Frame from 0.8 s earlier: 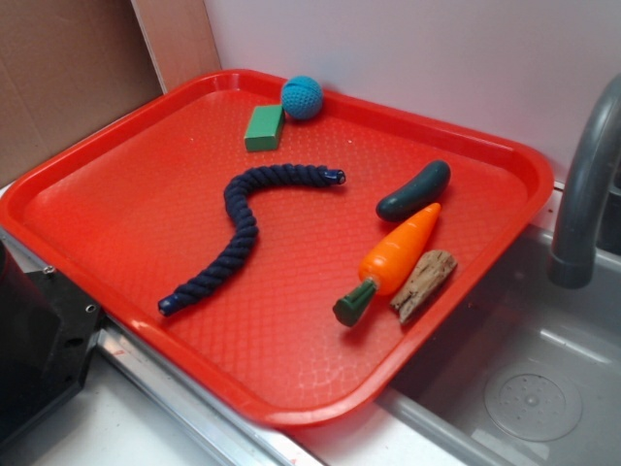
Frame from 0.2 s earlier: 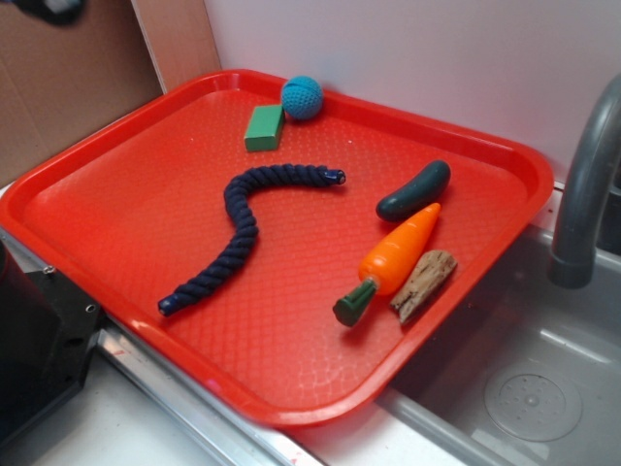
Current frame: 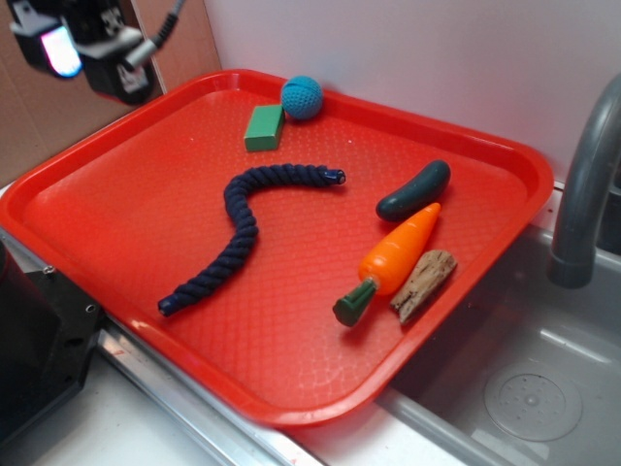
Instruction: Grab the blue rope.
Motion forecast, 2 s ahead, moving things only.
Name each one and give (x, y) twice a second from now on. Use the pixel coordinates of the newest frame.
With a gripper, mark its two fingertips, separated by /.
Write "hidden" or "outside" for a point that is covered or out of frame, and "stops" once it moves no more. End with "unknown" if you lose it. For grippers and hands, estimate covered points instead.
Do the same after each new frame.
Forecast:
dark blue rope: (243, 220) (244, 220) (249, 218) (193, 148) (137, 78)
robot's right gripper: (78, 74)/(133, 92) (188, 181)/(256, 178) (242, 209)/(302, 208) (241, 207)/(272, 210) (171, 90)/(189, 97)

